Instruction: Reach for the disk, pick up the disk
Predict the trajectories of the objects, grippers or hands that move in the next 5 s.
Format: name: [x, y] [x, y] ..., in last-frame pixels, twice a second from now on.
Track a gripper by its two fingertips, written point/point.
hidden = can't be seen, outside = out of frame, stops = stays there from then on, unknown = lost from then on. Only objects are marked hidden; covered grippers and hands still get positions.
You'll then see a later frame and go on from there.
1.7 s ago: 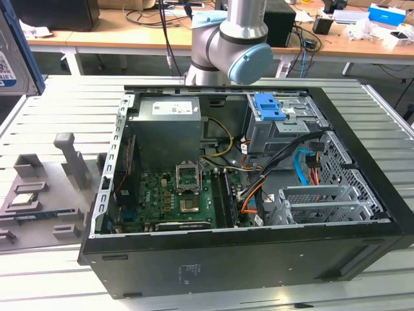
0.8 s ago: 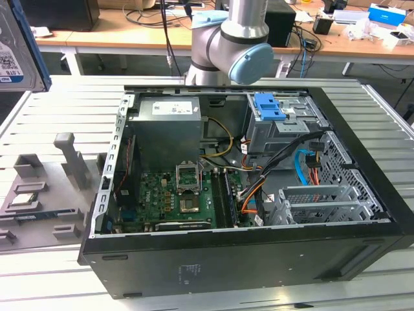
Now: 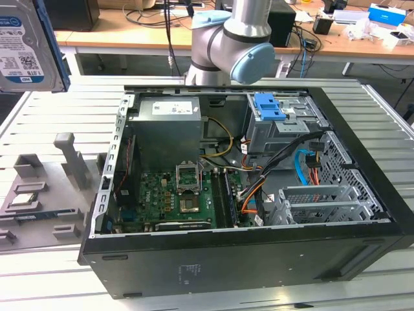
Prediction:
hard disk in blue caddy: [22, 45] [32, 45] [41, 44] [51, 44] [61, 44] [71, 44] [80, 44] [90, 44] [100, 44] [109, 44] [117, 44]
gripper: outside [1, 21]/outside [16, 22]/[9, 30] [30, 22]/[23, 30] [40, 22]/[34, 30] [49, 23]/[43, 30] [58, 23]/[53, 30] [68, 23]/[64, 31] [77, 23]/[73, 31] [88, 23]/[84, 31] [95, 24]/[91, 31]

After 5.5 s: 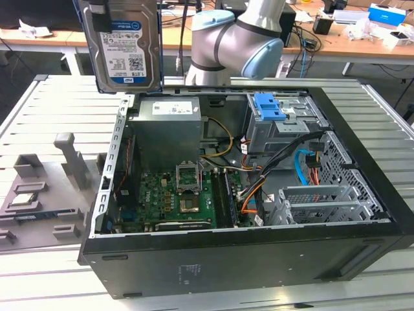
hard disk in blue caddy: [126, 45] [135, 45] [146, 45] [160, 45] [174, 45] [185, 45] [196, 45] [207, 45] [217, 45] [223, 44] [228, 44]
gripper: [105, 24]/[102, 32] [115, 24]/[112, 32] [130, 25]/[128, 32] [142, 25]/[141, 33] [155, 25]/[154, 33] [168, 26]/[168, 33] [179, 26]/[180, 34] [190, 26]/[192, 34] [200, 26]/[202, 34] [212, 27]/[215, 34] [217, 27]/[219, 35]

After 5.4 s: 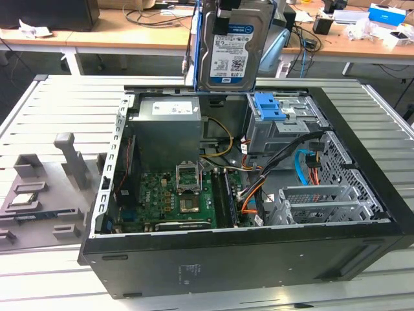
hard disk in blue caddy: [232, 44] [231, 49] [231, 54] [231, 58] [232, 62] [233, 66] [234, 69] [234, 71] [235, 73] [236, 75] [236, 78]
gripper: [217, 26]/[219, 34] [216, 33]/[219, 41] [216, 40]/[218, 48] [216, 44]/[218, 52] [216, 46]/[219, 55] [217, 50]/[220, 59] [218, 52]/[220, 61] [218, 54]/[221, 64] [218, 57]/[221, 66] [219, 59]/[222, 68] [219, 62]/[222, 72]

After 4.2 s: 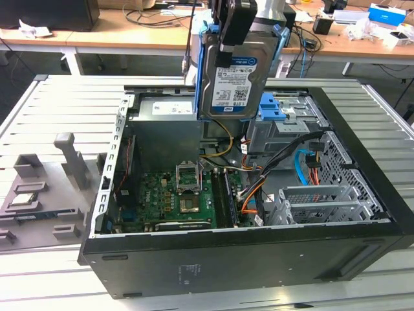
hard disk in blue caddy: [235, 74] [236, 76] [237, 79] [238, 82] [239, 84] [239, 86] [240, 88] [240, 91] [241, 94] [242, 97] [242, 99]
gripper: [219, 57]/[221, 67] [219, 60]/[222, 70] [220, 63]/[223, 73] [220, 66]/[223, 76] [220, 67]/[224, 78] [221, 69]/[224, 80] [221, 72]/[225, 83] [222, 75]/[225, 86] [222, 77]/[226, 88] [223, 80]/[226, 92] [224, 82]/[227, 95]

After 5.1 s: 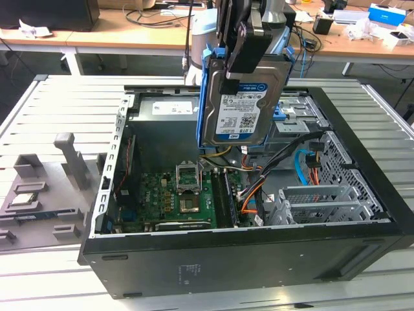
hard disk in blue caddy: [243, 99] [243, 102] [244, 104] [245, 107] [246, 110] [249, 117] [251, 124] [253, 129] [255, 137] [257, 145] [259, 151]
gripper: [224, 83]/[227, 95] [224, 85]/[228, 97] [225, 87]/[228, 100] [225, 90]/[229, 104] [226, 93]/[230, 106] [227, 98]/[231, 113] [229, 106]/[233, 121] [230, 111]/[234, 126] [231, 118]/[236, 134] [232, 124]/[237, 141] [234, 132]/[239, 151]

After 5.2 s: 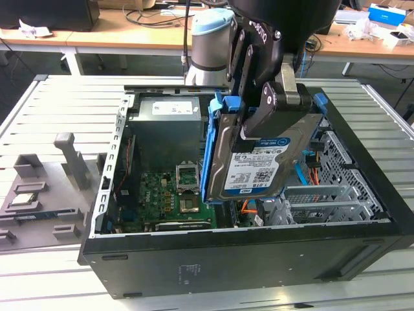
hard disk in blue caddy: [260, 153] [271, 152] [286, 152] [304, 152] [316, 151] [329, 151] [341, 151] [353, 150] [356, 151] stops
gripper: [235, 133]/[240, 152] [248, 133]/[254, 151] [267, 133]/[275, 151] [282, 133]/[290, 151] [301, 132]/[310, 151] [314, 132]/[324, 150] [325, 132]/[336, 150] [336, 132]/[347, 150] [353, 132]/[366, 150] [346, 135]/[358, 153] [340, 139]/[351, 157]

